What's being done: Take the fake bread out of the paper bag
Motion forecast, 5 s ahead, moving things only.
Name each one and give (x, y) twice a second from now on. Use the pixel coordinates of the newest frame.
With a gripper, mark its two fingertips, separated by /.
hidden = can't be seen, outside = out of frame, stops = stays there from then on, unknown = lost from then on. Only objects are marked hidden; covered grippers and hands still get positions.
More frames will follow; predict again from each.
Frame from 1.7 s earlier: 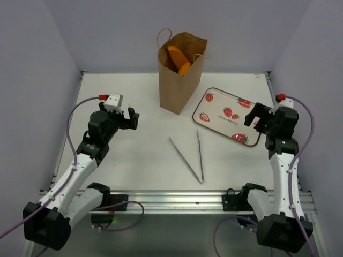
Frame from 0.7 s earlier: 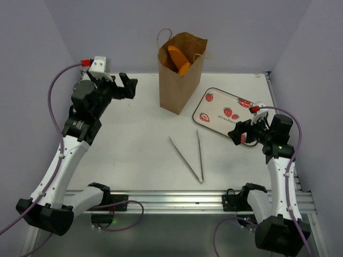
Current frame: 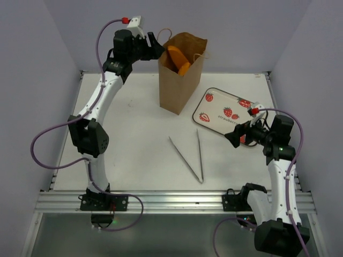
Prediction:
brown paper bag: (181, 73) (181, 73) (181, 73) (179, 72) (157, 72) (124, 78) (122, 96) (122, 100) stops
long orange baguette: (178, 62) (179, 62) (179, 62) (178, 62) (160, 66) (136, 82) (139, 97) (137, 103) stops
oval orange bread roll: (183, 71) (183, 71) (183, 71) (181, 71) (161, 77) (131, 90) (131, 102) (128, 110) hidden hidden hidden
robot's left gripper: (153, 49)/(164, 48) (158, 51)/(166, 50) (163, 53)/(167, 53) (164, 52)/(164, 52) (146, 41)/(146, 41) (115, 62)/(115, 62) (121, 86)/(122, 86) (109, 88)/(127, 92) (99, 114)/(118, 117) (100, 119)/(119, 121) (99, 119)/(118, 121)
robot's right gripper: (225, 135)/(240, 125) (225, 135)/(240, 125) (225, 135)/(240, 125) (225, 135)/(240, 125) (225, 135)/(240, 125) (225, 135)/(240, 125) (225, 135)/(240, 125) (223, 137)/(235, 127) (197, 159)/(203, 142) (189, 163)/(200, 149) (189, 168)/(203, 157)

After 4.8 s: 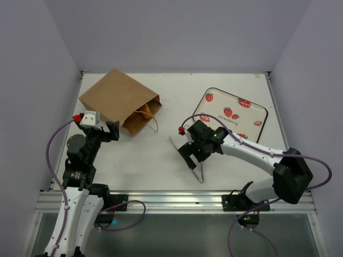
metal tongs: (192, 157) (192, 157) (192, 157) (192, 157) (192, 154) (194, 149) (198, 125) (202, 124) (204, 122) (205, 123) (203, 127)
robot's left gripper: (99, 119)/(118, 121) (99, 119)/(118, 121) (99, 119)/(118, 121) (98, 119)/(118, 121) (98, 118)/(117, 121) (98, 118)/(117, 121) (97, 118)/(117, 121) (98, 118)/(117, 121) (100, 118)/(119, 121) (113, 103)/(130, 109) (130, 114)/(144, 125)
robot's right gripper: (189, 166)/(203, 155) (191, 172)/(205, 162) (190, 173)/(205, 163) (190, 169)/(204, 159) (188, 164)/(200, 156) (195, 156)/(198, 155) (200, 134)/(202, 133) (202, 131)/(208, 126) (205, 128)/(210, 123) (207, 129)/(211, 123) (206, 134)/(210, 128)

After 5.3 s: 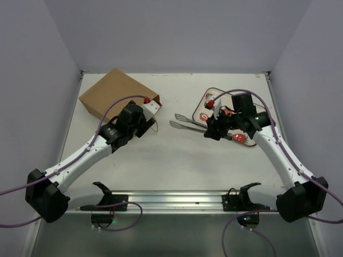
brown paper bag: (121, 101) (121, 101) (121, 101) (127, 103) (134, 103) (137, 103) (138, 103) (138, 103) (138, 103) (139, 102) (139, 98)
long orange baguette: hidden hidden (138, 104) (144, 108) (151, 109) (155, 108) (157, 108) (158, 109) (158, 108) (160, 108) (164, 108)
oval orange bread roll: hidden hidden hidden (137, 114) (141, 113) (145, 113) (147, 113) (147, 113) (148, 113) (148, 112) (148, 109)
metal tongs: (202, 128) (198, 131) (187, 133) (176, 122) (174, 117) (176, 118) (178, 120) (178, 120) (177, 121) (180, 121) (192, 122)
robot's left gripper: (128, 113)/(141, 124) (130, 109)/(139, 117) (132, 109)/(132, 109) (134, 104)/(134, 104) (142, 103)/(142, 103) (147, 102)/(147, 102) (148, 103)/(148, 103) (148, 103)/(148, 103) (148, 103)/(148, 103) (148, 103)/(148, 103) (148, 99)/(148, 99)
robot's right gripper: (204, 135)/(208, 129) (201, 137)/(204, 132) (191, 142)/(193, 137) (178, 125)/(181, 118) (176, 120)/(181, 114) (179, 123)/(185, 117) (181, 129)/(186, 124) (179, 128)/(186, 123) (178, 128)/(185, 122) (181, 125)/(184, 123) (187, 124)/(189, 122)

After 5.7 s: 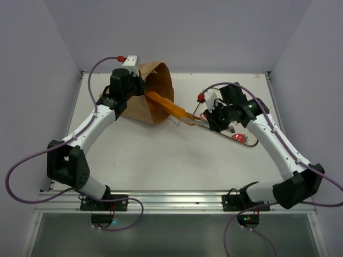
brown paper bag: (140, 94) (135, 91) (133, 95) (134, 102) (135, 104) (135, 104) (136, 105) (142, 107) (148, 109) (153, 108) (155, 107)
long orange baguette: (170, 107) (193, 101) (219, 106) (232, 113) (232, 112) (232, 112) (236, 109) (237, 108) hidden (238, 108) (238, 108)
oval orange bread roll: (148, 104) (141, 100) (138, 105) (136, 112) (136, 115) (136, 115) (138, 116) (143, 117) (151, 119) (157, 118) (160, 118)
metal tongs: (207, 124) (230, 126) (251, 131) (261, 135) (261, 133) (260, 128) (255, 121) (231, 119) (197, 125) (186, 123) (182, 124)
robot's left gripper: (145, 83)/(145, 83) (138, 80)/(138, 80) (135, 87)/(135, 87) (133, 98)/(133, 98) (134, 103)/(134, 103) (134, 102)/(134, 102) (136, 103)/(136, 103) (140, 105)/(140, 105) (148, 103)/(148, 103) (155, 103)/(155, 103) (157, 102)/(157, 102)
robot's right gripper: (211, 127)/(214, 124) (232, 130)/(236, 127) (255, 135)/(259, 133) (265, 140)/(268, 138) (262, 140)/(268, 137) (260, 134)/(268, 131) (260, 125)/(267, 121) (234, 124)/(239, 118) (201, 131)/(203, 123) (192, 128)/(194, 120) (189, 131)/(191, 122)

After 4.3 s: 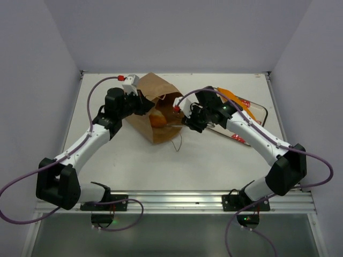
oval orange bread roll: (156, 118) (160, 118) (160, 118) (162, 117) (162, 118) (163, 117) stops
metal tongs: (187, 123) (182, 124) (181, 123) hidden hidden (196, 124) hidden hidden (188, 123) stops
robot's right gripper: (191, 128)/(193, 120) (189, 131)/(192, 123) (188, 130)/(191, 121) (187, 128)/(189, 124) (188, 127)/(189, 125) (196, 127)/(197, 125) (195, 132)/(196, 129) (194, 130)/(196, 122) (193, 129)/(194, 119) stops

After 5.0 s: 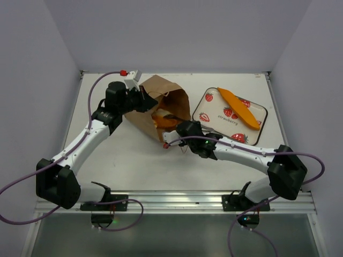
brown paper bag: (158, 109) (157, 109) (155, 109) (154, 109) (155, 108) (154, 104) stops
oval orange bread roll: (165, 119) (163, 117) (162, 115) (161, 113) (163, 113) (163, 112) (161, 109) stops
metal tongs: (188, 124) (189, 123) (190, 122) (192, 122) (195, 124) (197, 125) (195, 130) (189, 129) (187, 125) (182, 123) (180, 124)
robot's left gripper: (157, 102)/(157, 102) (157, 102)/(157, 102) (153, 99)/(153, 99) (152, 98)/(152, 98) (152, 98)/(152, 98) (151, 97)/(151, 97) (152, 98)/(152, 98) (152, 99)/(152, 99) (153, 100)/(153, 100) stops
robot's right gripper: (194, 129)/(193, 121) (193, 127)/(192, 120) (195, 125)/(195, 119) (197, 126)/(197, 120) (198, 128)/(199, 122) (201, 128)/(202, 124) (198, 133)/(198, 129) (192, 134)/(192, 127) (190, 128)/(190, 120) (185, 127)/(185, 118) (184, 122)/(184, 120)

